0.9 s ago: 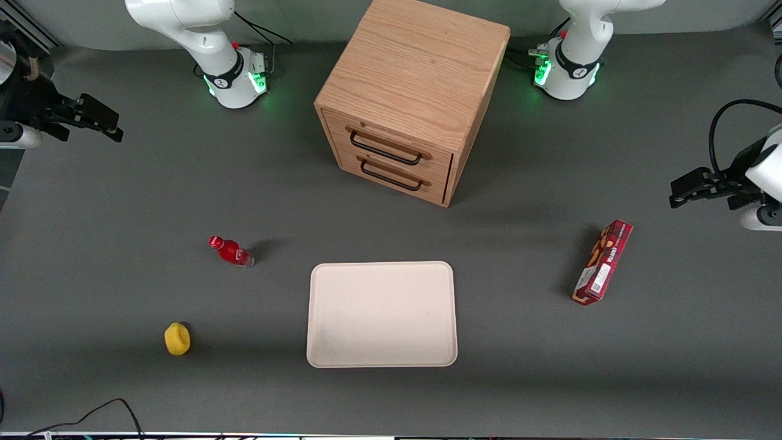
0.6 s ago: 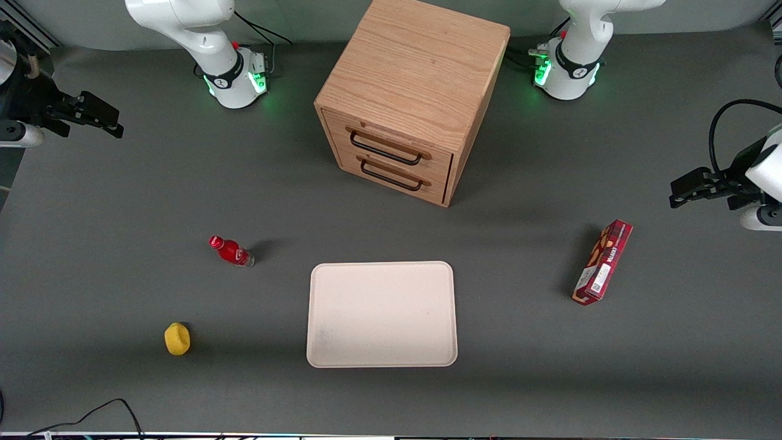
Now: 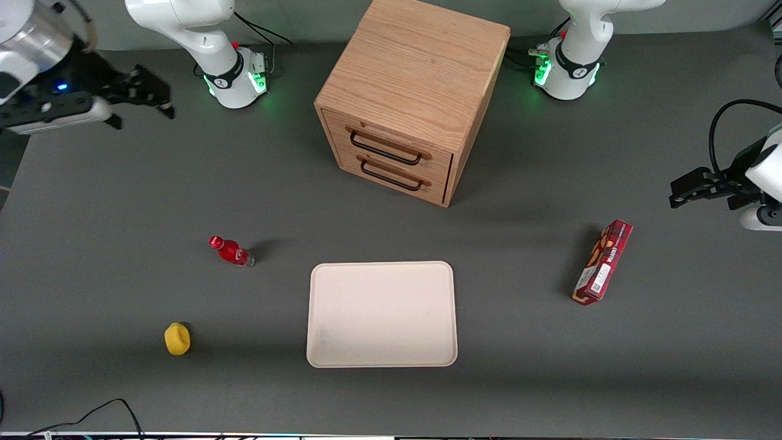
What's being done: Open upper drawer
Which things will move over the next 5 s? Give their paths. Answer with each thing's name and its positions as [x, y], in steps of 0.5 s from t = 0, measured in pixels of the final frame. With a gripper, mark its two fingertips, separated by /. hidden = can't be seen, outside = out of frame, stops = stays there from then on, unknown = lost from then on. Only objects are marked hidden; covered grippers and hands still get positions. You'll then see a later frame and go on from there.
wooden upper drawer with black handle: [407, 99] [407, 99] [407, 99] [407, 99] [407, 99] [405, 102] [396, 122] [388, 142] [381, 157] [373, 173] [366, 190]
gripper: [124, 125]/[172, 115] [254, 133]/[285, 95] [348, 181]/[366, 145] [364, 184]/[382, 149] [369, 184]/[386, 151] [375, 188]/[392, 155] [368, 220]/[387, 187] [354, 236]/[373, 204] [346, 251]/[366, 220] [332, 271]/[353, 239] [321, 285]/[343, 253]

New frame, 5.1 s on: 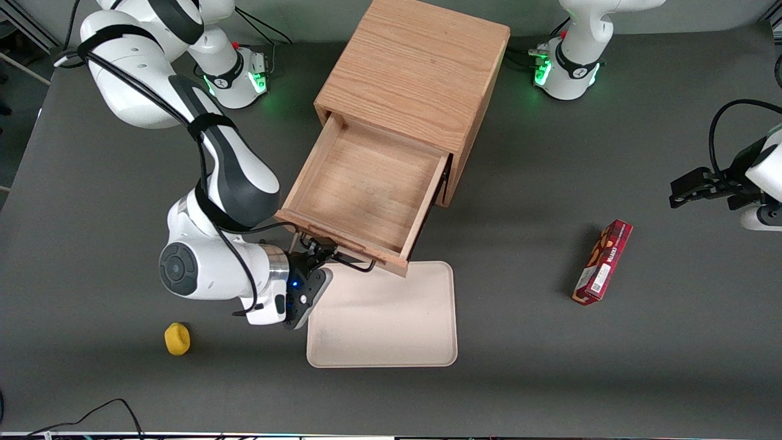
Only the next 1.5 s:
gripper: [318, 289]/[339, 256] [304, 286]/[328, 250] [209, 202]/[254, 175] [74, 125]/[125, 119]

